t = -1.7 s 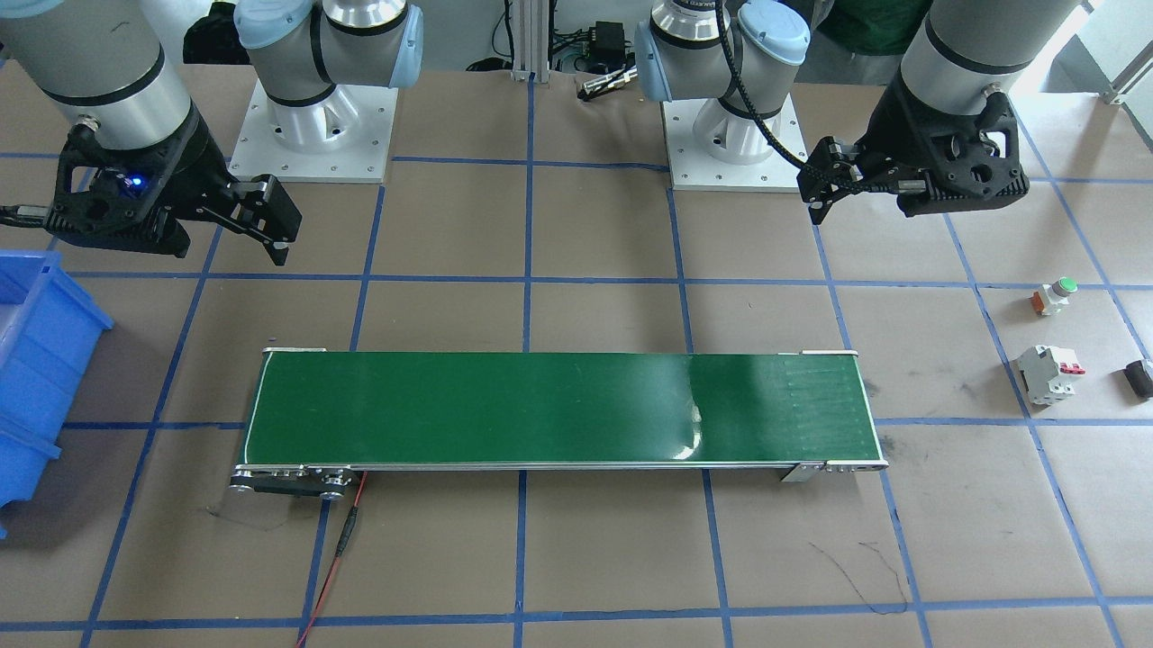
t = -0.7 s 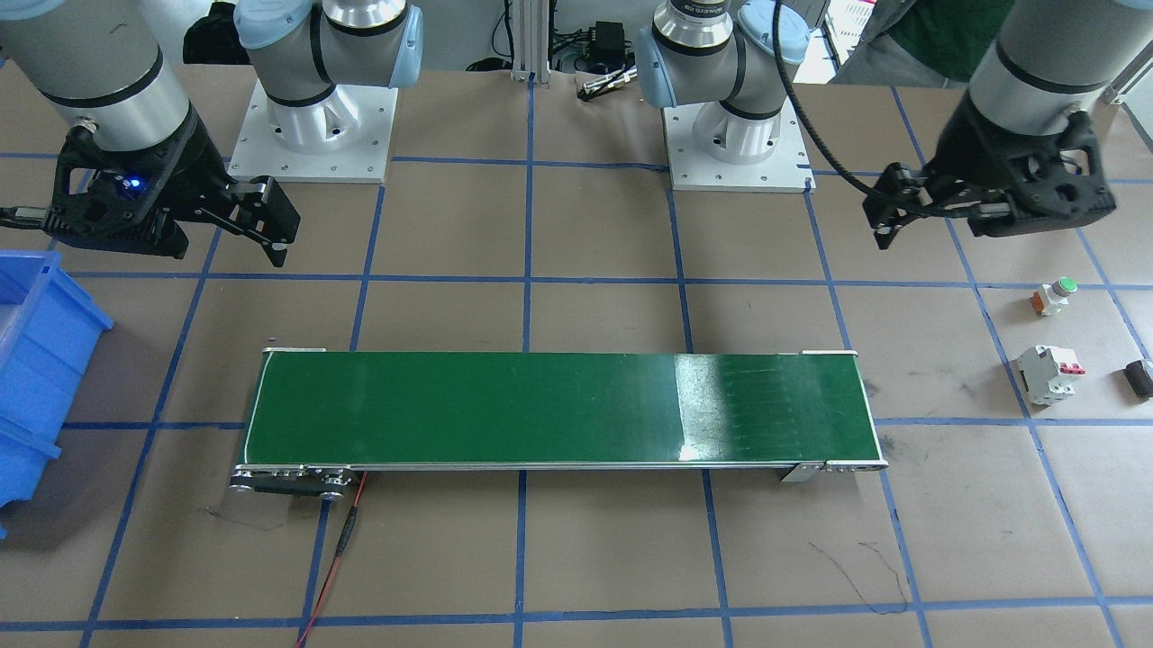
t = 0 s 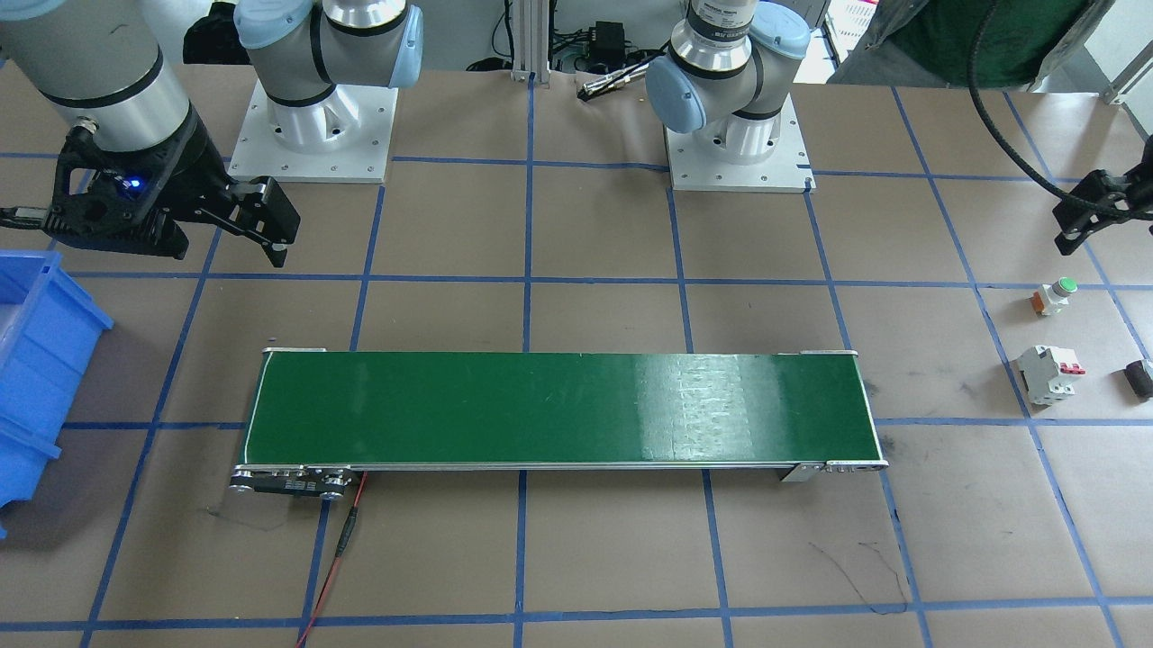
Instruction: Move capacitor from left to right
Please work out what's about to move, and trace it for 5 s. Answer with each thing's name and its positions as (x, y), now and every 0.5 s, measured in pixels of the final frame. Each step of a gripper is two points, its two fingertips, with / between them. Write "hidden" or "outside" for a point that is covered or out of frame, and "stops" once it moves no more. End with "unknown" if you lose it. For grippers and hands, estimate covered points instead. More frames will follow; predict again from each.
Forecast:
robot's left gripper: (1151, 238)/(1064, 249) outside/(1127, 261) outside/(1142, 264) outside outside outside/(1148, 360) outside/(1122, 370) outside/(1109, 374) outside/(1109, 374) outside/(1103, 371) outside/(1108, 365)

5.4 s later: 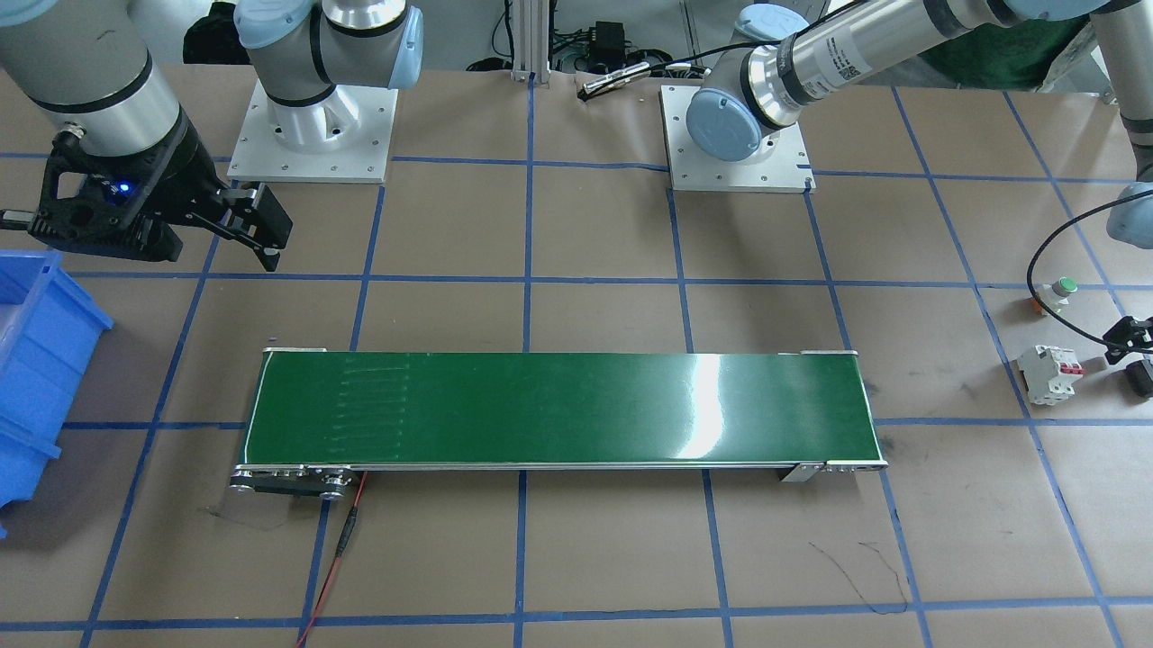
black cylindrical capacitor: (1140, 378) (1140, 378) (1140, 378) (1140, 378) hidden hidden hidden hidden hidden (1005, 352) (920, 366)
robot's left gripper: outside/(1113, 361) outside/(1114, 364) outside/(1116, 375) outside/(1114, 382) (1151, 384)/(1118, 384) (1145, 384)/(1122, 384) outside outside/(1146, 360) (1094, 347)/(1067, 352) (1007, 354)/(980, 357) (920, 358)/(893, 363)

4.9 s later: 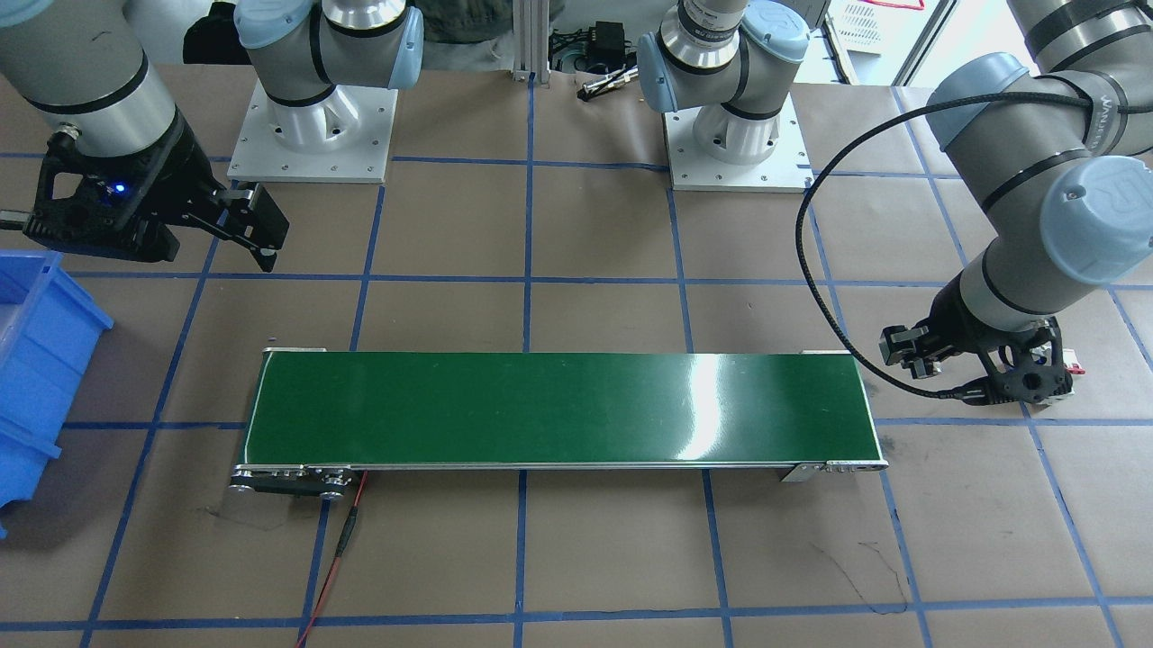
black cylindrical capacitor: (924, 362) (895, 390) (866, 419) (841, 435) (826, 419) (815, 418) (803, 417) (788, 416) (739, 417) (698, 417) (669, 416)
robot's left gripper: (928, 357)/(901, 361) (881, 370)/(856, 377) (858, 415)/(834, 421) (851, 433)/(827, 440) (832, 413)/(809, 419) (821, 403)/(798, 409) (837, 418)/(796, 428) (852, 408)/(788, 424) (882, 404)/(814, 421) (951, 379)/(878, 400) (1002, 338)/(920, 354)
robot's right gripper: (268, 263)/(178, 253) (264, 264)/(175, 254) (263, 265)/(173, 254) (262, 264)/(173, 253) (261, 264)/(173, 254) (261, 265)/(172, 254) (257, 265)/(169, 254) (256, 266)/(167, 254) (258, 267)/(170, 256) (262, 273)/(174, 263) (276, 291)/(190, 284)

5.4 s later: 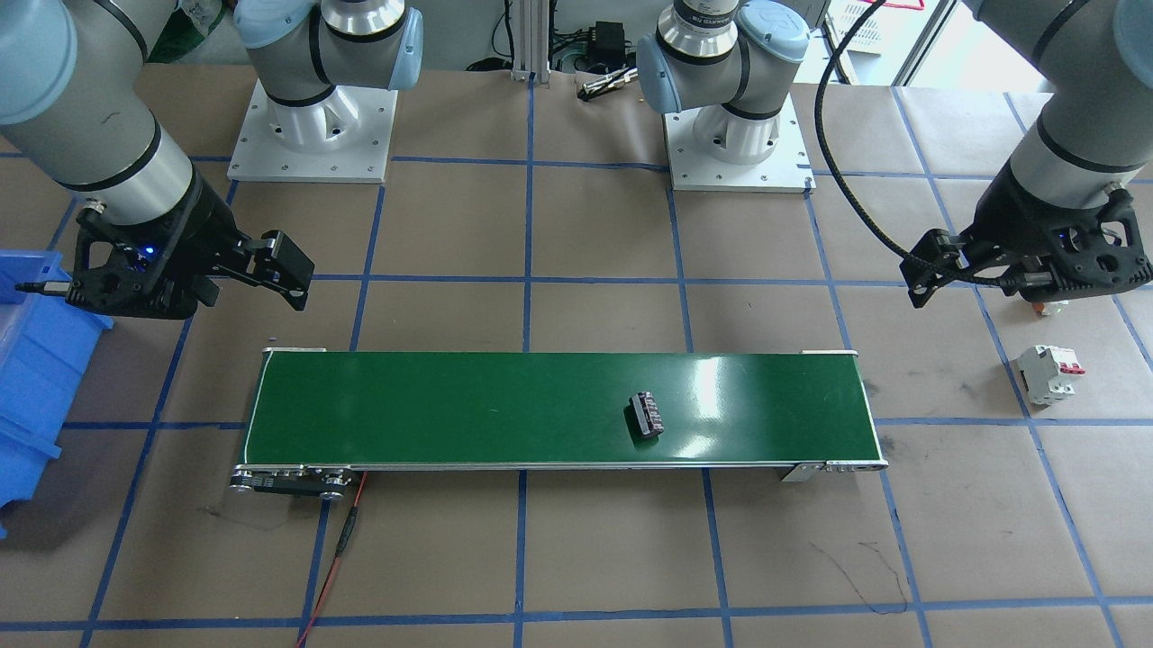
black cylindrical capacitor: (645, 416) (615, 416) (584, 416) (554, 416) (523, 415) (491, 414) (457, 414) (429, 414) (413, 414) (397, 414) (358, 401)
robot's left gripper: (1000, 291)/(917, 303) (962, 275)/(878, 281) (949, 271)/(863, 276) (942, 271)/(855, 275) (962, 263)/(872, 269) (960, 266)/(871, 272) (935, 276)/(849, 278) stops
robot's right gripper: (299, 301)/(218, 297) (317, 329)/(237, 330) (339, 365)/(261, 372) (368, 376)/(294, 386) (412, 375)/(345, 390) (415, 380)/(349, 396) (418, 382)/(354, 399) (420, 395)/(358, 410) (421, 400)/(363, 415) (406, 408)/(382, 414) (391, 403)/(366, 409)

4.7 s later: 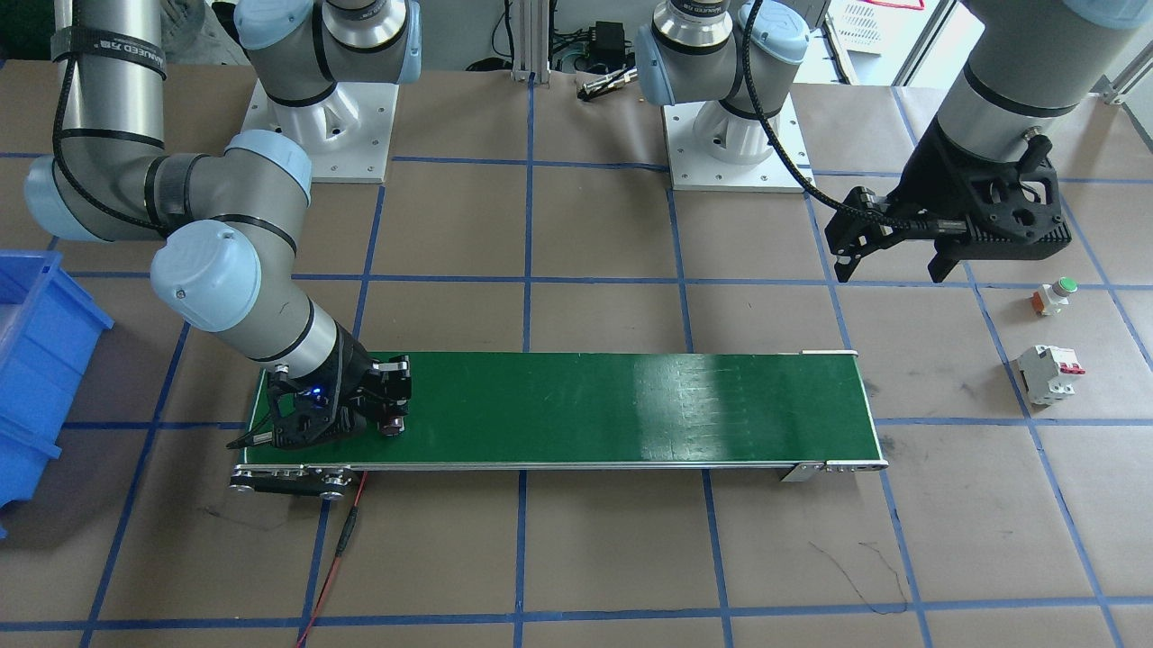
black cylindrical capacitor: (391, 414) (336, 394) (156, 356) (27, 329) hidden hidden hidden hidden hidden hidden hidden
robot's right gripper: (404, 408)/(380, 414) (359, 390)/(332, 395) (193, 352)/(158, 351) (18, 319)/outside outside outside outside outside outside outside outside

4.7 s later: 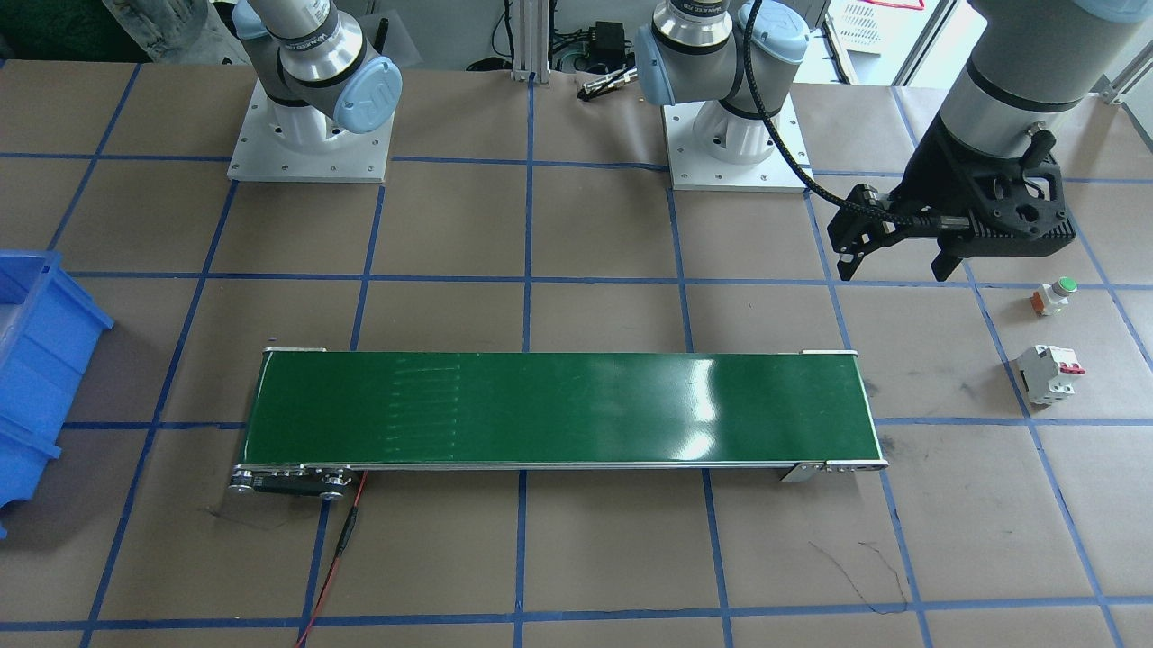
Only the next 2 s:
robot's right gripper: outside outside (61, 263)/outside (232, 257)/(142, 239) (288, 255)/(201, 241)

